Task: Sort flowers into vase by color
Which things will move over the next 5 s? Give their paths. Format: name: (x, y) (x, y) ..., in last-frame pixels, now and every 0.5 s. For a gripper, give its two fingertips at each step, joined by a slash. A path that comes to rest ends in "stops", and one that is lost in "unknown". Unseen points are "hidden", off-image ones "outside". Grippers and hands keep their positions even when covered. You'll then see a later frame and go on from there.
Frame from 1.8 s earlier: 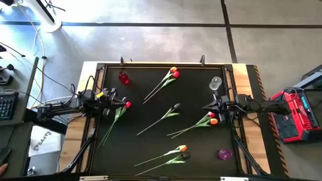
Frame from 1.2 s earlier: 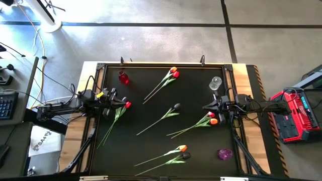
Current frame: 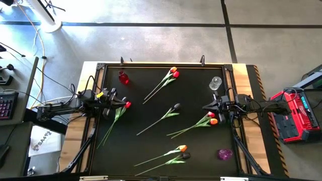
left gripper: (126, 103)/(126, 104) (126, 103)/(126, 104) (126, 103)/(126, 104) (126, 103)/(126, 104) (126, 103)/(126, 104) (126, 102)/(126, 103) (126, 98)/(126, 100) (128, 95)/(128, 97) (134, 93)/(135, 96) (141, 90)/(142, 95) (153, 85)/(156, 89)
right gripper: (202, 107)/(202, 108) (202, 107)/(202, 108) (202, 107)/(202, 108) (202, 107)/(202, 108) (203, 105)/(203, 107) (204, 103)/(204, 105) (204, 98)/(204, 100) (203, 96)/(203, 97) (200, 96)/(200, 97) (198, 96)/(198, 98) (197, 97)/(197, 99)

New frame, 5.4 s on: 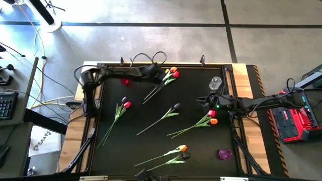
orange tulip: (163, 80) (163, 80) (165, 80) (168, 79) (188, 91) (194, 95) (195, 94) (210, 82) (227, 70) (229, 67) (226, 67)
left gripper: (162, 80)/(167, 84) (161, 81)/(165, 85) (162, 81)/(165, 83) (164, 80)/(165, 82) (183, 94)/(183, 95) (188, 97)/(188, 99) (188, 95)/(188, 100) (182, 101)/(180, 107) (177, 103)/(175, 110) stops
right gripper: (197, 98)/(196, 101) (197, 98)/(195, 101) (196, 98)/(195, 101) (196, 97)/(194, 100) (196, 99)/(195, 103) (192, 97)/(190, 102) (192, 95)/(192, 97) (210, 82)/(210, 84) (225, 72)/(225, 74) (226, 70)/(226, 71) (222, 70)/(223, 72)

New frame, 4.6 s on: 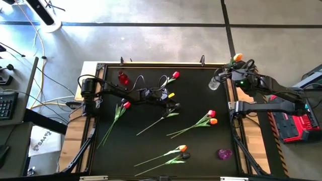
orange tulip: (229, 67) (226, 67) (223, 66) (221, 63) stops
left gripper: (177, 103)/(174, 110) (176, 103)/(174, 109) (176, 103)/(174, 109) (176, 103)/(173, 109) (175, 103)/(173, 110) (175, 106)/(172, 112) (173, 101)/(170, 107) (169, 94)/(166, 100) (165, 88)/(163, 94) (163, 86)/(164, 91) (161, 84)/(165, 89)
right gripper: (225, 70)/(226, 71) (222, 70)/(223, 72) (218, 71)/(220, 73) (217, 70)/(220, 74) (218, 72)/(220, 77) (205, 84)/(204, 89) (196, 93)/(192, 97) (192, 97)/(188, 101) (189, 101)/(185, 105) (191, 107)/(187, 111) (193, 110)/(189, 115)

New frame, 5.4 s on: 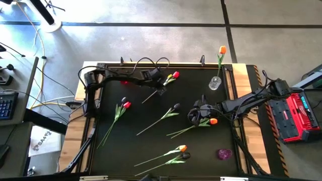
red tulip: (164, 85) (164, 85) (164, 84) (171, 87) (176, 93) (178, 105) (178, 105) (178, 105) (178, 104) (179, 101) (184, 95)
left gripper: (160, 84)/(164, 88) (161, 86)/(163, 87) (161, 86)/(162, 87) (167, 88)/(168, 89) (171, 95)/(172, 96) (174, 106)/(174, 107) (175, 106)/(175, 108) (175, 106)/(175, 107) (175, 103)/(174, 107) (174, 101)/(173, 106) (170, 98)/(168, 104)
right gripper: (193, 111)/(189, 116) (193, 111)/(189, 116) (190, 108)/(188, 113) (191, 105)/(188, 110) (190, 102)/(187, 107) (182, 105)/(180, 110) (179, 104)/(178, 110) (179, 103)/(179, 107) (179, 102)/(179, 105) (180, 100)/(180, 101) (184, 95)/(184, 97)

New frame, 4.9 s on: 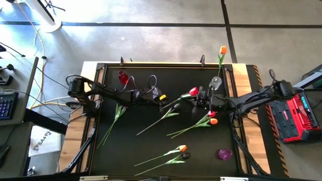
red tulip: (183, 97) (190, 88) (207, 76) (224, 66) (227, 62) (218, 68) (198, 81) (199, 94) (214, 107) (228, 120) (229, 130)
left gripper: (172, 99)/(170, 105) (167, 88)/(165, 95) (167, 74)/(167, 80) (168, 67)/(169, 72) (168, 68)/(169, 73) (168, 74)/(169, 79) (172, 82)/(173, 87) (176, 87)/(177, 91) (176, 88)/(177, 92) stops
right gripper: (182, 97)/(182, 98) (189, 89)/(189, 90) (205, 78)/(205, 80) (219, 71)/(220, 73) (220, 70)/(220, 71) (215, 71)/(216, 72) (197, 81)/(197, 83) (198, 94)/(198, 95) (213, 106)/(214, 108) (228, 119)/(229, 120) (229, 129)/(230, 131)

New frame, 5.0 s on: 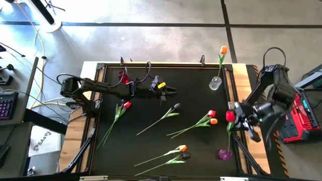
red tulip: (229, 130) (230, 138) (229, 142) (232, 142) stops
pinkish red tulip: (197, 124) (197, 124) (197, 124) (197, 124) (197, 124) (197, 124) (197, 124) (199, 126) (202, 111) (208, 74) (210, 72)
left gripper: (177, 89)/(178, 94) (177, 89)/(178, 94) (175, 91)/(177, 96) (181, 104)/(182, 110) (189, 112)/(191, 118) (190, 119)/(192, 124) (188, 123)/(191, 128) (189, 126)/(189, 128) (196, 112)/(197, 113) (199, 79)/(200, 81) (198, 78)/(199, 79)
right gripper: (229, 129)/(230, 131) (231, 138)/(232, 139) (232, 139)/(235, 145) (240, 134)/(242, 141) (224, 99)/(224, 105) (216, 96)/(214, 102) (213, 98)/(211, 103) (212, 98)/(210, 103) (213, 99)/(211, 104) (218, 87)/(216, 92) (210, 78)/(209, 82)

